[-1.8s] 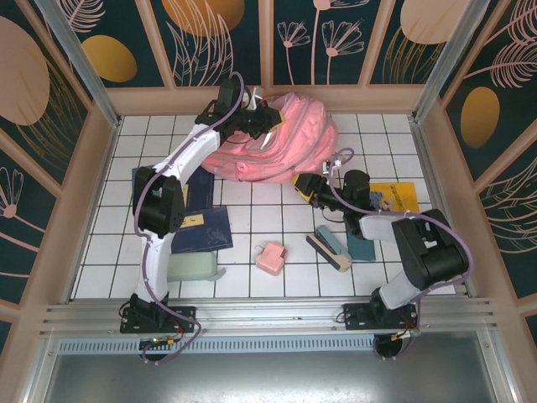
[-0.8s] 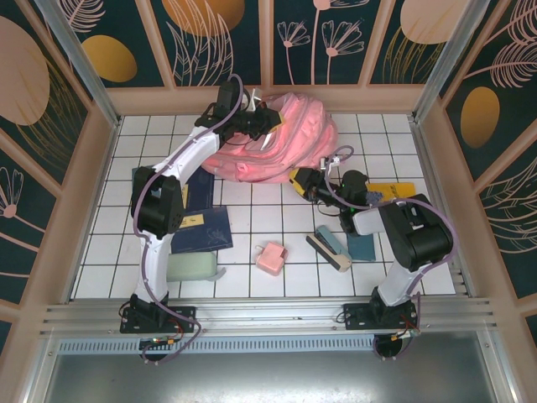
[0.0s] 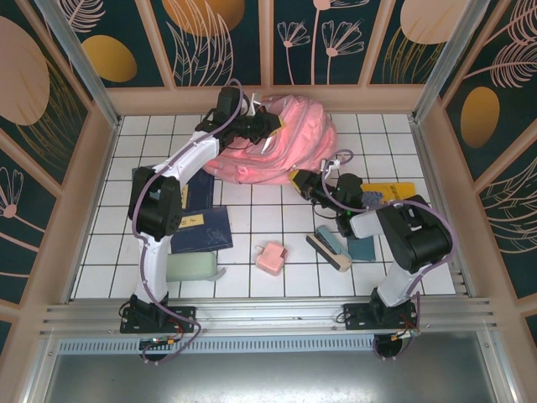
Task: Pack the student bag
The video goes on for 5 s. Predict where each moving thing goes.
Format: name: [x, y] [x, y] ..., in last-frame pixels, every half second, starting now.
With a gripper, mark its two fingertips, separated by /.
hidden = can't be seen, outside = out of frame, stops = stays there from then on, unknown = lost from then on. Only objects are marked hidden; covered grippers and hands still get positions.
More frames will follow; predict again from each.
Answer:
pink backpack: [274, 143] [272, 145] [268, 153] [265, 158] [265, 157] [265, 156] [266, 155] [270, 158] [271, 160] [267, 161] [266, 163]
navy notebook with yellow label: [201, 230] [201, 230] [200, 231] [199, 233] [199, 233] [199, 233] [199, 233] [196, 241] stops
navy notebook with yellow label: [193, 189] [193, 190] [188, 193] [185, 196] stops
robot's left gripper: [283, 124]/[283, 124] [282, 127]/[283, 126] [276, 136]/[277, 136] [278, 148]/[278, 148] [278, 144]/[278, 144] [279, 145]/[279, 144] [277, 141]/[277, 141] [285, 148]/[286, 148] [283, 147]/[284, 147] [276, 148]/[277, 148] [281, 152]/[281, 152]
robot's right gripper: [291, 174]/[291, 176] [304, 174]/[304, 175] [321, 169]/[321, 170] [296, 178]/[304, 179] [290, 198]/[302, 198] [290, 194]/[298, 193] [300, 188]/[301, 188] [314, 188]/[315, 188] [311, 190]/[312, 189] [308, 195]/[308, 195] [322, 181]/[322, 180]

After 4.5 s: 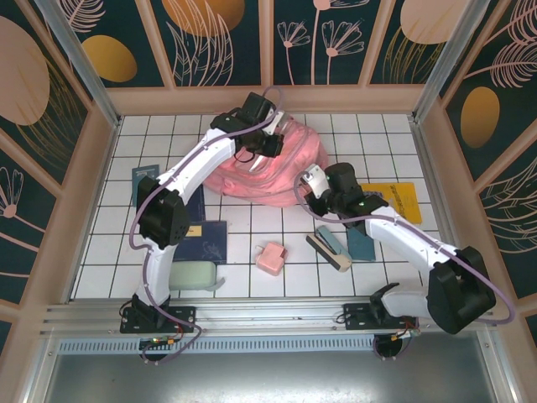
pink backpack: [267, 161] [266, 163] [272, 169] [270, 172] [269, 174] stops
robot's left gripper: [277, 148]/[277, 148] [279, 151]/[280, 151] [286, 157]/[287, 157] [283, 159]/[283, 159] [273, 164]/[273, 165] stops
robot's right gripper: [307, 195]/[308, 194] [320, 182]/[320, 181] [346, 160]/[347, 160] [328, 171]/[332, 170] [305, 206]/[315, 198] [311, 211]/[322, 203] [314, 205]/[317, 203] [328, 195]/[328, 194] [314, 199]/[323, 193] [307, 200]/[315, 194] [308, 199]/[309, 198]

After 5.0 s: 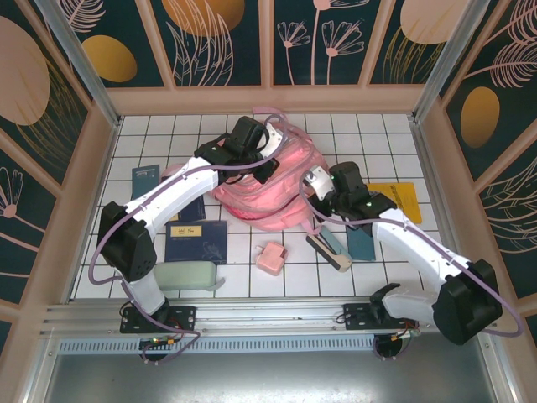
pink backpack: [268, 175] [267, 176] [266, 176] [266, 176] [268, 175] [270, 174] [273, 172] [272, 172] [271, 170] [273, 169] [278, 168]
blue and beige stapler: [330, 249] [330, 249] [330, 249] [330, 249] [330, 249] [330, 249] [330, 249] [330, 249] [330, 249] [331, 257] [333, 271]
robot's left gripper: [274, 163]/[274, 164] [274, 166]/[275, 166] [274, 165]/[275, 166] [274, 166]/[275, 166] [276, 162]/[276, 163] [276, 168]/[277, 168] [275, 177]/[275, 177] [275, 179]/[275, 179] [276, 177]/[277, 178] stops
robot's right gripper: [309, 199]/[309, 198] [306, 201]/[307, 200] [303, 202]/[306, 199] [303, 200]/[303, 200] [322, 190]/[323, 189] [334, 173]/[334, 173] [337, 158]/[337, 158] [330, 154]/[330, 154] [318, 138]/[319, 137] [310, 128]/[312, 127] [305, 114]/[321, 104]

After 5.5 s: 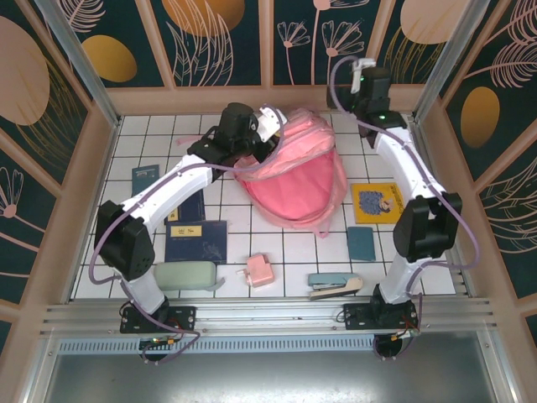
pink backpack: [284, 168] [279, 157] [277, 155] [274, 155] [272, 154] stops
blue and beige stapler: [335, 285] [335, 285] [335, 279] [335, 271] [334, 264] [328, 264] [323, 264] [320, 264] [319, 263] [318, 256] [318, 192]
robot's left gripper: [277, 133]/[277, 133] [280, 122]/[281, 122] [268, 136]/[269, 136] [268, 135]/[269, 135] [268, 135]/[269, 135] [268, 135]/[269, 135] [268, 135]/[269, 135] [268, 135]/[269, 135] [268, 135]/[269, 135] [265, 129]/[266, 129] [271, 116]/[272, 116]
robot's right gripper: [335, 90]/[367, 89] [331, 121]/[355, 132] [282, 270]/[305, 261] [307, 315]/[329, 305] [307, 269]/[333, 265] [320, 226]/[350, 232] [319, 244]/[345, 256] [306, 259]/[336, 264] [303, 262]/[324, 260] [308, 249]/[325, 250] [312, 175]/[325, 183]

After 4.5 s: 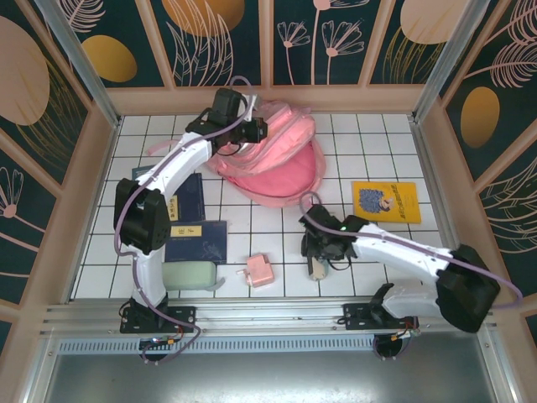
blue and beige stapler: [318, 255] [317, 190] [298, 162] hidden hidden hidden hidden hidden hidden hidden hidden
pink pencil sharpener: [259, 270] [259, 270] [259, 270] [259, 270] [259, 270] [259, 270] [259, 270] [260, 270] [262, 270] [268, 259] [278, 225]
robot's left gripper: [265, 129]/[266, 129] [271, 116]/[272, 116] [278, 111]/[278, 111] [272, 104]/[273, 104] [269, 105]/[269, 105] [265, 117]/[265, 117] [262, 128]/[263, 127] stops
robot's right gripper: [308, 250]/[324, 251] [313, 176]/[325, 185] [294, 146]/[301, 158] [259, 125]/[271, 145] [271, 122]/[287, 141] [298, 157]/[323, 169] [255, 252]/[284, 242] [247, 270]/[276, 258] [253, 271]/[277, 262] [257, 266]/[276, 260] [260, 238]/[280, 235]

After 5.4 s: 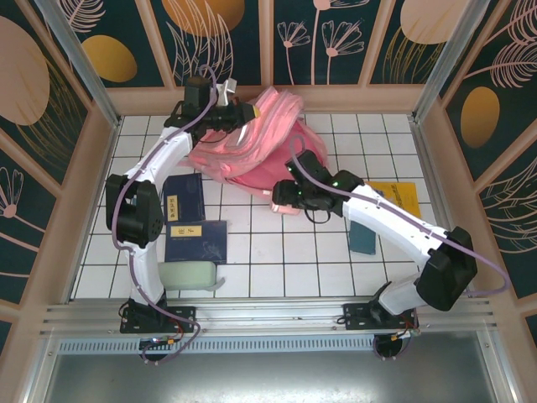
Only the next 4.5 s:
pink backpack: [260, 147] [263, 148] [268, 149] [272, 151] [276, 154] [279, 156] [279, 159] [277, 163] [276, 167] [275, 169]
pink pencil sharpener: [286, 199] [296, 168] [304, 155] hidden hidden hidden hidden hidden hidden hidden
teal wallet: [362, 237] [362, 237] [362, 237] [362, 237] [362, 237] [362, 237] [362, 237] [362, 237] [361, 237] [346, 234]
robot's left gripper: [258, 113]/[259, 113] [258, 109]/[258, 109] [262, 107]/[262, 107] [267, 110]/[268, 109] [276, 114]/[276, 114] [278, 114]/[278, 114] [281, 119]/[282, 118] [287, 139]/[287, 139] [285, 150]/[286, 150] [286, 156]/[286, 156]
robot's right gripper: [279, 195]/[298, 198] [295, 161]/[313, 167] [302, 147]/[319, 154] [298, 140]/[314, 148] [290, 132]/[302, 146] [280, 121]/[296, 140] [320, 139]/[343, 156] [377, 212]/[394, 237] [357, 221]/[375, 243] [347, 218]/[366, 237]

